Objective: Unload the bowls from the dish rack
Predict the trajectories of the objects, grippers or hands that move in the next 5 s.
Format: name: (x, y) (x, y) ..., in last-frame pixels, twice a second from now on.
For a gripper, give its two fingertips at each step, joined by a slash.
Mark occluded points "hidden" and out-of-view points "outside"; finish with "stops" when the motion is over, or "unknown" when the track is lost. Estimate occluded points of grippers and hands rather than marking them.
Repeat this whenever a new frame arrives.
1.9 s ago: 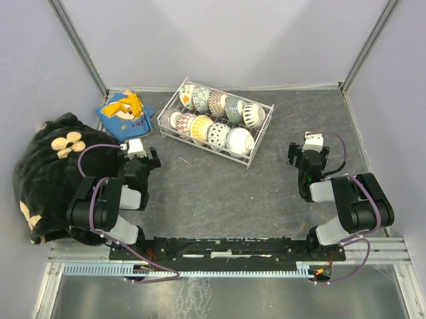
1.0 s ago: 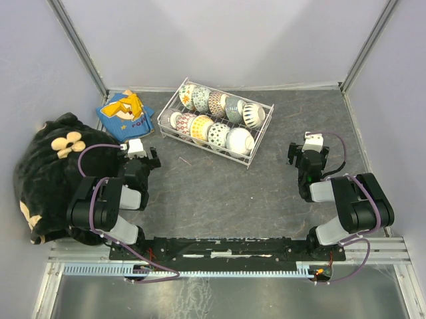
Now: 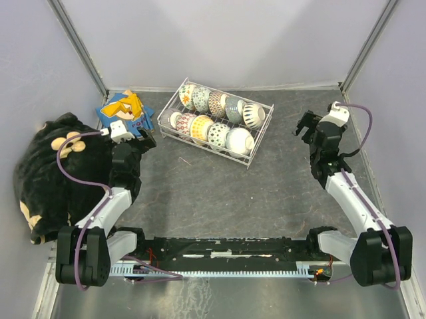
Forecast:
robot's left gripper: (127, 136)/(147, 129) (144, 127)/(161, 120) (152, 128)/(169, 121) (163, 125)/(181, 118) (164, 127)/(182, 120) (161, 122)/(181, 115) (149, 116)/(167, 108) (157, 114)/(174, 107) (160, 113)/(176, 106) (160, 116)/(176, 111) (165, 121)/(180, 117)
robot's right gripper: (300, 121)/(321, 130) (285, 120)/(305, 125) (279, 122)/(298, 127) (259, 124)/(278, 127) (255, 130)/(272, 131) (256, 131)/(272, 132) (256, 134)/(272, 134) (256, 132)/(271, 132) (259, 131)/(265, 131) (260, 130)/(263, 130) (265, 126)/(267, 126)

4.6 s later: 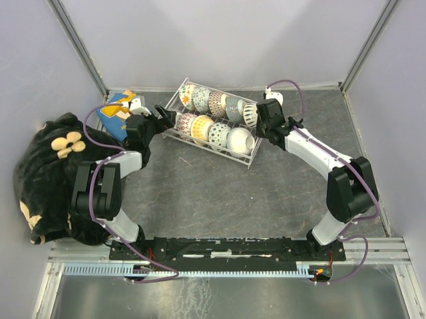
white bowl with dark stripes: (254, 115) (256, 112) (256, 109) (253, 107) (249, 105) (245, 103) (242, 102) (239, 102) stops
robot's left gripper: (160, 118)/(176, 112) (166, 123)/(182, 119) (168, 131)/(184, 128) (170, 140)/(187, 136) (172, 147)/(189, 143) (175, 151)/(193, 146) (178, 154)/(196, 149) (175, 157)/(194, 151) (159, 148)/(177, 138) (147, 124)/(164, 112) (152, 108)/(166, 99)
robot's right gripper: (260, 130)/(263, 130) (266, 125)/(268, 125) (268, 122)/(269, 122) (268, 118)/(269, 118) (266, 114)/(266, 114) (263, 110)/(263, 110) (262, 107)/(262, 107) (260, 107)/(260, 107) (257, 108)/(257, 108) stops

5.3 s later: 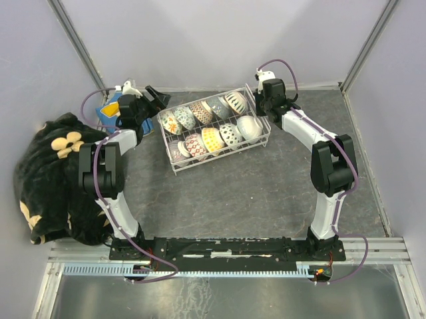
white bowl with dark stripes: (236, 102) (236, 102) (236, 102) (236, 102) (236, 102) (236, 102) (236, 102) (236, 102) (235, 103) (232, 104) (228, 106)
robot's left gripper: (157, 104)/(169, 96) (162, 101)/(174, 94) (161, 106)/(174, 102) (165, 108)/(178, 105) (153, 114)/(166, 105) (154, 117)/(161, 112) (157, 113)/(162, 110) (159, 114)/(161, 113) (160, 114)/(160, 113) (157, 122)/(158, 121) (156, 131)/(156, 131)

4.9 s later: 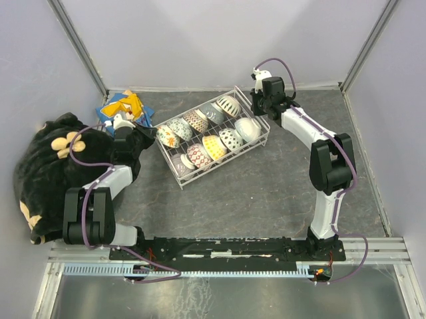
white wire dish rack with bowls: (212, 136) (214, 139) (218, 142) stops
robot's left gripper: (155, 130)/(156, 129) (159, 135)/(160, 134) (165, 144)/(166, 144) (169, 151)/(169, 150) (169, 152)/(170, 151) (169, 155)/(173, 152) (165, 160)/(170, 155) (153, 165)/(163, 156) (141, 156)/(152, 144) (143, 134)/(155, 120) (151, 118)/(164, 105)
robot's right gripper: (252, 108)/(253, 108) (252, 107)/(253, 107) (254, 106)/(254, 105) (253, 105)/(253, 105) (253, 105)/(253, 105) (252, 106)/(253, 105) (252, 105)/(253, 105) (252, 105)/(253, 105) (250, 105)/(254, 104) (247, 95)/(260, 91) (227, 110)/(245, 100)

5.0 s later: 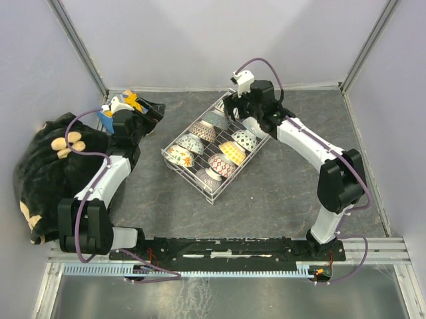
robot's left gripper: (152, 118)/(164, 105) (155, 119)/(168, 107) (153, 114)/(167, 102) (156, 113)/(169, 100) (157, 114)/(170, 102) (156, 113)/(169, 100) (157, 116)/(170, 104) (160, 120)/(172, 108) (162, 119)/(174, 108) stops
robot's right gripper: (226, 111)/(245, 100) (226, 117)/(244, 104) (227, 117)/(244, 104) (230, 120)/(245, 108) (229, 119)/(244, 107) (229, 116)/(242, 105) (229, 114)/(242, 105) (229, 113)/(241, 104) (230, 111)/(242, 103) (232, 109)/(243, 102) (233, 108)/(243, 102)

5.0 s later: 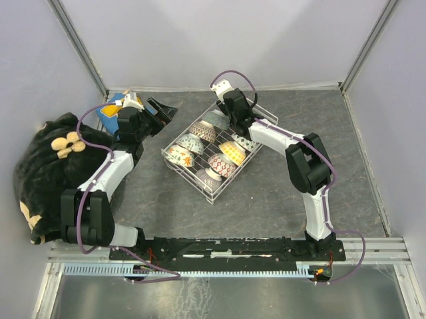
robot's right gripper: (233, 108)/(243, 102) (234, 105)/(243, 100) (235, 102)/(243, 97) (234, 102)/(242, 97) (234, 103)/(240, 99) (234, 102)/(239, 99) (236, 102)/(239, 99) (237, 100)/(240, 98) stops

